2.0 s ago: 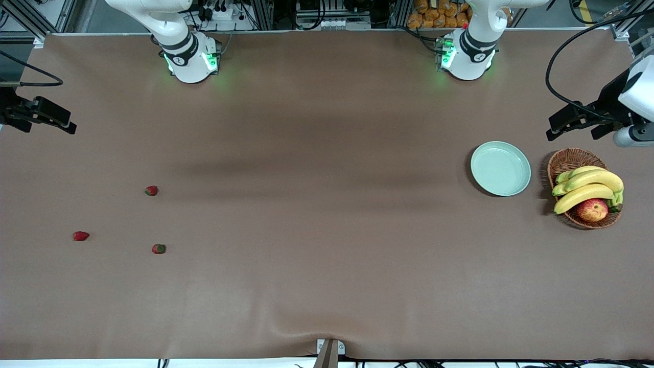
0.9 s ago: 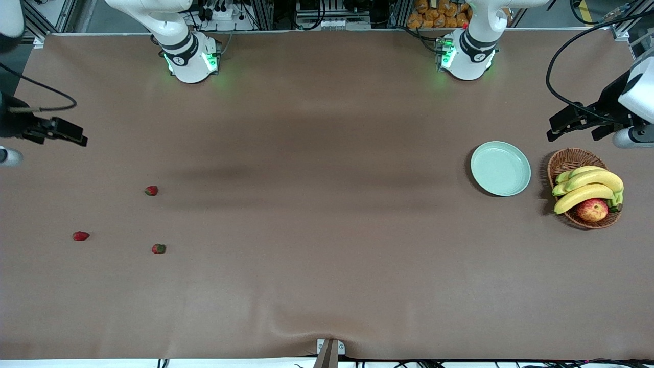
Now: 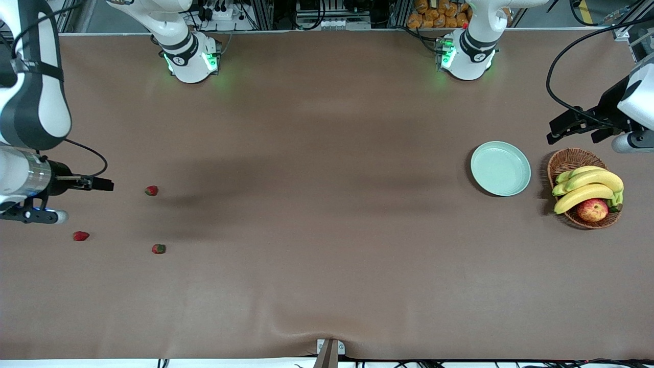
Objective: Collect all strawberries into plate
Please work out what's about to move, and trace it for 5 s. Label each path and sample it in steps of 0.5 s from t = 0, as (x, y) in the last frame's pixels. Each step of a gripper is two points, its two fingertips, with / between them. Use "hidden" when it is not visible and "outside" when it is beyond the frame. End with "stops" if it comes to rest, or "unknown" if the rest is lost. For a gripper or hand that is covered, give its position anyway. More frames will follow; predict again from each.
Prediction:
red strawberry: (151, 190) (151, 190) (151, 190) (151, 190) (151, 190) (151, 190) (151, 190) (152, 190) (158, 204) (201, 212) (261, 216)
robot's left gripper: (550, 141)/(591, 139) (549, 142)/(590, 140) (549, 142)/(590, 140) (549, 142)/(590, 140) (549, 143)/(589, 141) (548, 143)/(589, 141) (548, 143)/(589, 141) (548, 143)/(588, 141) (548, 143)/(588, 141) (542, 148)/(581, 146) (518, 155)/(556, 155)
robot's right gripper: (78, 183)/(111, 187) (81, 180)/(112, 184) (105, 188)/(132, 192) (120, 185)/(145, 190) (128, 185)/(151, 192) (133, 185)/(156, 192) (139, 185)/(157, 190) (147, 187)/(154, 189) (154, 202)/(162, 203) (198, 211)/(207, 212) (255, 213)/(264, 215)

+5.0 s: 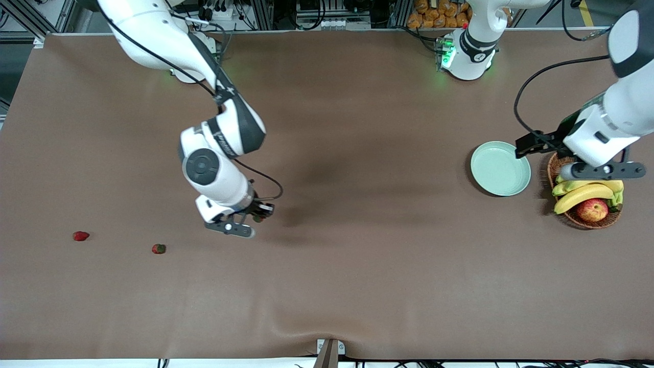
red strawberry: (262, 216) (289, 224) (316, 232) (322, 239) (321, 245) stops
robot's left gripper: (517, 155)/(555, 155) (501, 165)/(538, 165) (476, 175)/(512, 178) (443, 189)/(476, 191) (421, 209)/(453, 212) (378, 218)/(409, 220) (346, 224)/(376, 226) (323, 227)/(351, 231) (315, 232)/(341, 237) (313, 235)/(336, 241) (310, 238)/(332, 245)
robot's right gripper: (256, 213)/(265, 215) (292, 227)/(301, 229) (318, 231)/(325, 235) (317, 231)/(333, 239) (252, 220)/(279, 231) (165, 238)/(194, 245) (130, 251)/(158, 258) (143, 247)/(168, 255) (146, 245)/(170, 253) (157, 248)/(166, 251) (162, 247)/(171, 249)

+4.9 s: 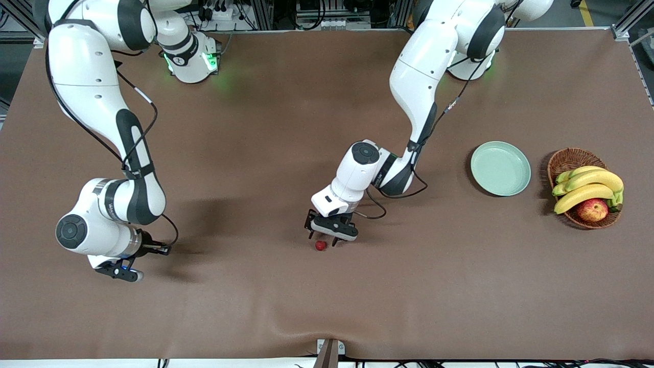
red strawberry: (321, 245) (321, 245) (321, 245) (321, 245) (320, 246) (321, 246) (327, 244) (353, 233) hidden hidden hidden
red strawberry with green top: (162, 248) (185, 247) (195, 246) (201, 245) (212, 245) (233, 244) (260, 243) (272, 239) (300, 229) (327, 219) (329, 211)
robot's left gripper: (310, 237)/(331, 244) (311, 242)/(331, 249) (311, 244)/(329, 250) (312, 245)/(326, 250) (314, 247)/(323, 250) (310, 249)/(320, 252) (319, 246)/(329, 249) (347, 233)/(357, 235) (390, 206)/(400, 208) (439, 187)/(448, 190) (486, 181)/(495, 183)
robot's right gripper: (159, 247)/(168, 250) (184, 244)/(192, 247) (194, 243)/(202, 246) (197, 243)/(204, 247) (208, 241)/(216, 245) (231, 242)/(238, 246) (257, 240)/(265, 245) (269, 236)/(276, 242) (316, 218)/(323, 223) (328, 209)/(339, 216) (286, 214)/(308, 229)

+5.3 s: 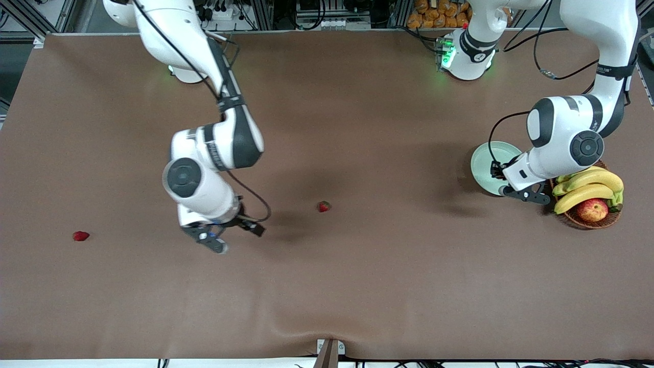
red strawberry: (81, 236) (81, 236) (81, 236) (81, 236) (81, 236) (82, 236) (85, 237) (90, 238) (105, 236) (135, 233) (168, 231)
robot's left gripper: (494, 176)/(503, 178) (492, 176)/(504, 179) (484, 180)/(510, 188) (451, 196)/(480, 205) (401, 194)/(431, 204) (355, 196)/(383, 206) (327, 208)/(354, 220) (307, 201)/(332, 212) (310, 202)/(331, 212) (313, 203)/(330, 211) (318, 206)/(327, 211)
robot's right gripper: (235, 216)/(260, 231) (145, 224)/(173, 236) (73, 222)/(101, 230) (58, 231)/(85, 235) (68, 234)/(94, 237) (71, 234)/(93, 237) (78, 237)/(87, 239) (86, 239)/(95, 241) (105, 234)/(114, 234) (134, 232)/(144, 232) (167, 228)/(176, 231)

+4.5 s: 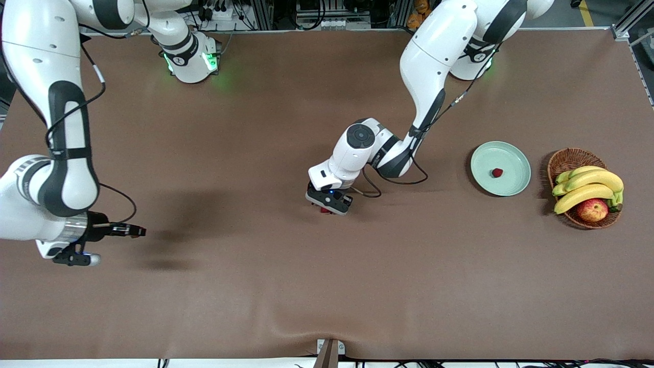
red strawberry with green top: (326, 208) (324, 209) hidden hidden hidden hidden hidden hidden (483, 180) (483, 180) hidden
red strawberry: (136, 233) (169, 231) (201, 230) (233, 228) (269, 227) (309, 229) (333, 230) (346, 237) (351, 243) stops
robot's left gripper: (313, 203)/(330, 211) (318, 207)/(327, 211) (324, 212)/(332, 215) (346, 212)/(355, 215) (384, 204)/(394, 207) (428, 191)/(438, 194) (471, 187)/(480, 190) (484, 181)/(493, 184) (487, 176)/(500, 180) (483, 185)/(510, 193) (448, 208)/(478, 217)
robot's right gripper: (136, 232)/(145, 232) (168, 228)/(177, 230) (194, 223)/(203, 227) (233, 222)/(242, 227) (272, 221)/(280, 226) (307, 226)/(315, 233) (334, 228)/(341, 234) (342, 231)/(350, 238) (338, 226)/(355, 241) (311, 227)/(331, 244) (268, 225)/(292, 242)

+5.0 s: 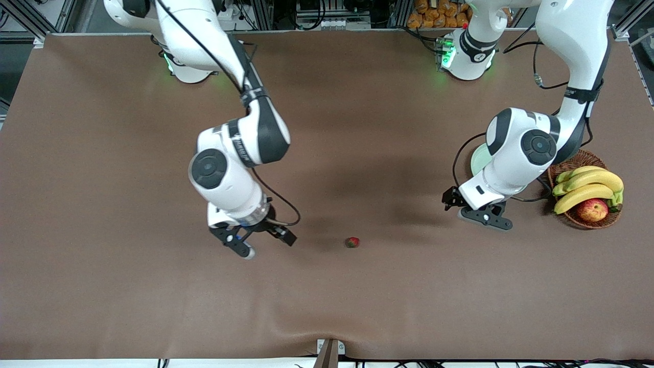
robot's left gripper: (448, 208)/(477, 217) (404, 221)/(434, 228) (375, 241)/(402, 250) (347, 239)/(373, 249) (341, 240)/(363, 250) (345, 243)/(362, 251) (344, 243)/(359, 250) (347, 245)/(355, 249) (359, 254)/(367, 258) (385, 248)/(394, 251) (434, 224)/(443, 227)
robot's right gripper: (267, 225)/(291, 241) (206, 223)/(231, 238) (143, 212)/(171, 221) (78, 180)/(111, 180) (54, 136)/(93, 134) (43, 121)/(84, 119) (41, 116)/(83, 115) (37, 115)/(78, 115) (36, 117)/(78, 117) (37, 122)/(79, 122) (36, 123)/(77, 123)

